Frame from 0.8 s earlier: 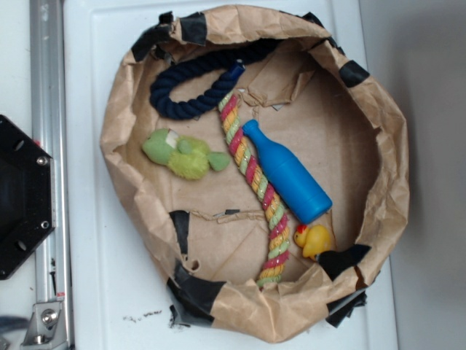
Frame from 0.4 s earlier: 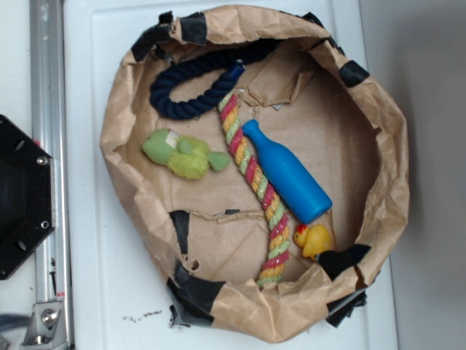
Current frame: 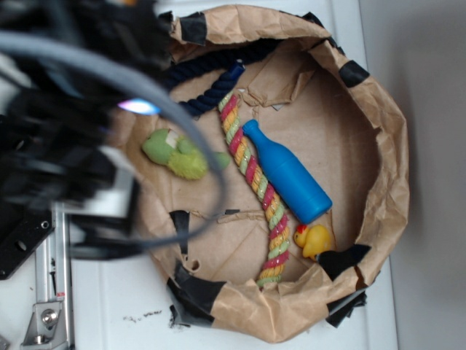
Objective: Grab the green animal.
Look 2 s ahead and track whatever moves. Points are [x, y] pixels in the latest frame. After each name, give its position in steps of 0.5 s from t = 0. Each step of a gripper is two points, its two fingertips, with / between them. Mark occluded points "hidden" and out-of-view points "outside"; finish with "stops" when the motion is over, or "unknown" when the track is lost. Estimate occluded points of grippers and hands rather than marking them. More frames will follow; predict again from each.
robot's right gripper: [139, 91]/[120, 186] [235, 115]/[222, 186] [212, 119]/[198, 186] [214, 102]/[200, 162] [214, 114]/[204, 157]

